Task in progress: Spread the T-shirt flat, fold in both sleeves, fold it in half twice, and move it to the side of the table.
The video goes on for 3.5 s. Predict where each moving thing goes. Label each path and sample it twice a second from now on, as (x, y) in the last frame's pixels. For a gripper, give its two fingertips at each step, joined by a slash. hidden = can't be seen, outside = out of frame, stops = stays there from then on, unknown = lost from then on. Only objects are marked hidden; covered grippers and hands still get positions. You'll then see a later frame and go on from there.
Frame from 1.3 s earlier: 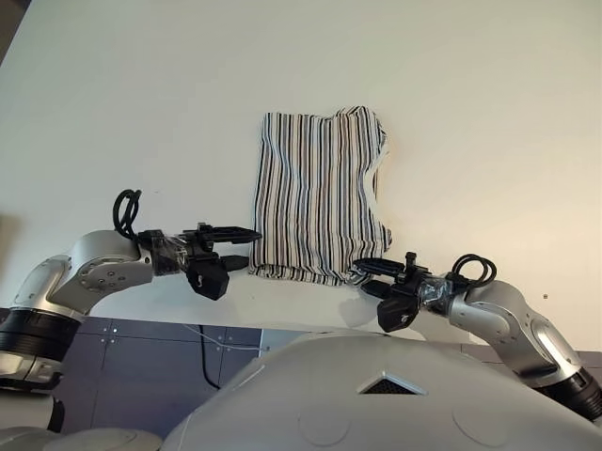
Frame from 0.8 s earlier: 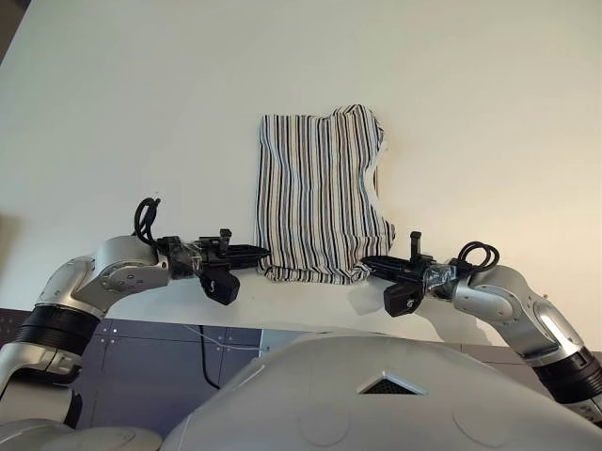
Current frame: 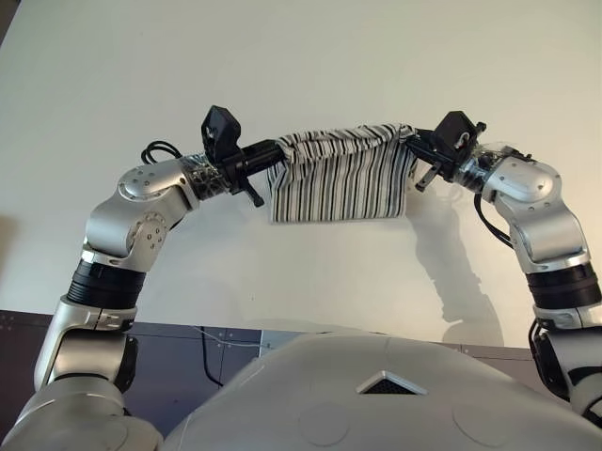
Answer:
striped T-shirt: (340, 173) (322, 152) (315, 131) (357, 114) (465, 99) (585, 146) (584, 149) (583, 153)
left gripper: (285, 147)/(285, 152) (269, 118)/(268, 123) (233, 85)/(231, 91) (197, 90)/(197, 97) (197, 102)/(197, 108) (176, 108)/(177, 114) outside outside
right gripper: (405, 139)/(408, 135) (375, 125)/(379, 121) (347, 108)/(354, 101) (369, 113)/(377, 103) (463, 113)/(468, 107) outside outside outside

